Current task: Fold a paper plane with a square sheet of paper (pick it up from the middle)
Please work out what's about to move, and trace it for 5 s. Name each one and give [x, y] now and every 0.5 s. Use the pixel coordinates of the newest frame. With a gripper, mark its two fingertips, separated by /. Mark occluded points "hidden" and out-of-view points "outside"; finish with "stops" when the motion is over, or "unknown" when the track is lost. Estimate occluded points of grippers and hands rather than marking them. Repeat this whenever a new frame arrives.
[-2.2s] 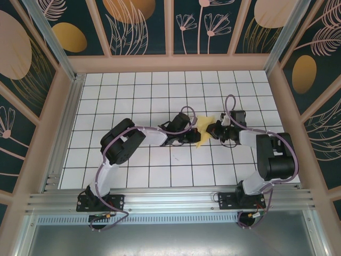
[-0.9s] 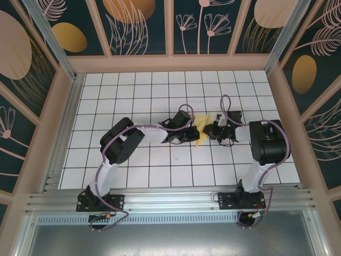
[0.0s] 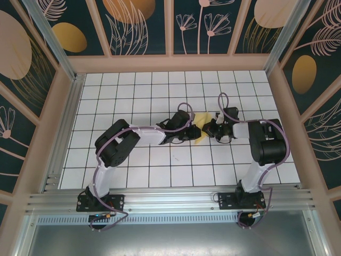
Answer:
yellow folded paper: [201, 125] [201, 126] [201, 126] [199, 125] [200, 125] [200, 125] [198, 125] [196, 125] [193, 123] [193, 118] [191, 129]
robot's left gripper: [199, 134]/[200, 134] [197, 138]/[198, 138] [196, 139]/[198, 138] [196, 144]/[198, 144] [194, 148]/[196, 148] [199, 138]/[200, 138] [196, 142]/[196, 142] [194, 143]/[195, 143] [194, 145]/[194, 145] [193, 146]/[193, 146] [187, 150]/[188, 149]
robot's right gripper: [202, 131]/[202, 131] [201, 130]/[202, 131] [200, 130]/[201, 131] [199, 129]/[200, 130] [199, 129]/[200, 130] [199, 129]/[200, 129] [199, 127]/[200, 128] [196, 129]/[196, 129] [193, 126]/[193, 126] [195, 120]/[195, 120] [193, 137]/[193, 137]

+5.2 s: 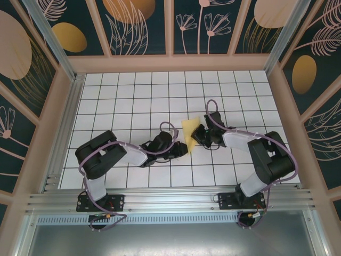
robot's left gripper: [187, 150]/[188, 149] [184, 144]/[189, 143] [189, 131]/[195, 131] [191, 132]/[192, 132] [184, 134]/[184, 134] [186, 133]/[186, 133] [188, 133]/[188, 133] [188, 132]/[188, 132] [185, 133]/[185, 133] [181, 131]/[183, 131] [182, 127]/[182, 127]
robot's right gripper: [193, 137]/[193, 138] [202, 127]/[205, 130] [199, 134]/[201, 136] [198, 135]/[200, 136] [198, 135]/[200, 136] [198, 135]/[199, 136] [194, 132]/[196, 133] [191, 136]/[194, 138] [189, 136]/[191, 136] stops

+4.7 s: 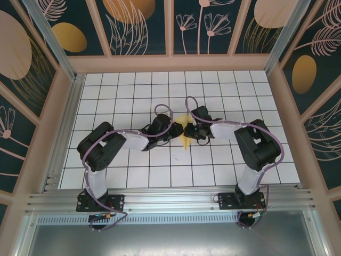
robot's right gripper: [187, 134]/[190, 135] [187, 134]/[190, 134] [190, 134]/[193, 135] [188, 136]/[188, 136] [185, 142]/[186, 143] [185, 143]/[186, 144] [185, 143]/[186, 143] [191, 130]/[191, 130] [188, 128]/[188, 128] [188, 124]/[188, 124] [190, 119]/[190, 119]

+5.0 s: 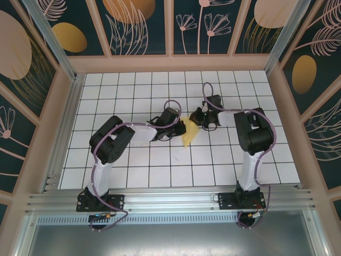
robot's left gripper: [184, 130]/[184, 130] [184, 130]/[184, 130] [183, 131]/[183, 131] [183, 130]/[184, 130] [187, 130]/[187, 130] [187, 134]/[187, 134] [191, 148]/[191, 148] [183, 152]/[185, 152] [160, 136]/[167, 134] [153, 141]/[164, 137] [153, 141]/[164, 136]
robot's right gripper: [190, 119]/[190, 119] [197, 108]/[197, 108] [188, 122]/[188, 122] [188, 123]/[188, 123] [187, 123]/[187, 123] [187, 123]/[187, 123] [186, 123]/[186, 123] [187, 121]/[188, 122] [191, 120]/[199, 123] [185, 129]/[191, 131] [184, 130]/[184, 130]

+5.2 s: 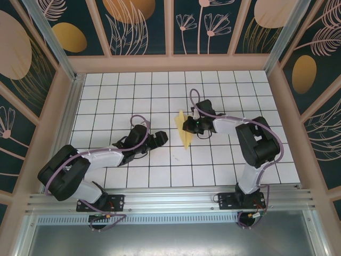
yellow folded paper: [184, 129] [185, 119] [183, 115] [176, 115] [167, 113] [154, 121] [162, 125] stops
robot's left gripper: [155, 142]/[166, 137] [167, 138]/[176, 134] [179, 132]/[183, 130] [180, 129]/[181, 128] [166, 128]/[167, 128] [152, 134]/[152, 134] [161, 138]/[167, 141] [156, 131]/[171, 133] [137, 137]/[149, 130] [151, 137]/[158, 132] [157, 131]/[160, 130]
robot's right gripper: [184, 128]/[184, 128] [186, 118]/[186, 118] [183, 116]/[183, 116] [182, 116]/[182, 117] [194, 115]/[199, 121] [216, 122]/[222, 129] [226, 124]/[231, 132] [199, 124]/[207, 128] [165, 124]/[167, 125] [170, 127]/[172, 128] [171, 128]/[172, 128]

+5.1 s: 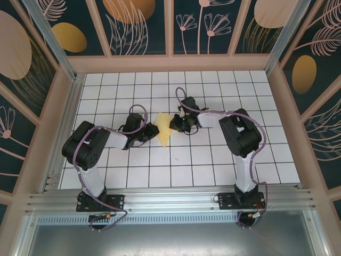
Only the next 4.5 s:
yellow folded paper: [164, 127] [162, 133] [162, 138] [162, 138] [162, 136] [163, 135] [163, 135] [162, 135] [164, 136] [165, 138]
robot's left gripper: [158, 131]/[159, 131] [158, 136]/[158, 136] [155, 140]/[155, 140] [153, 143]/[158, 143] [155, 149]/[160, 148] [157, 151]/[158, 151] [155, 149]/[155, 149] [156, 148]/[156, 148] [156, 147]/[156, 147] [154, 147]/[159, 148]
robot's right gripper: [171, 128]/[172, 128] [171, 128]/[172, 129] [168, 134]/[169, 134] [167, 133]/[168, 134] [167, 133]/[168, 133] [168, 132]/[168, 133] [166, 128]/[171, 131] [154, 123]/[161, 128] [158, 130]/[162, 132] [161, 130]/[161, 130]

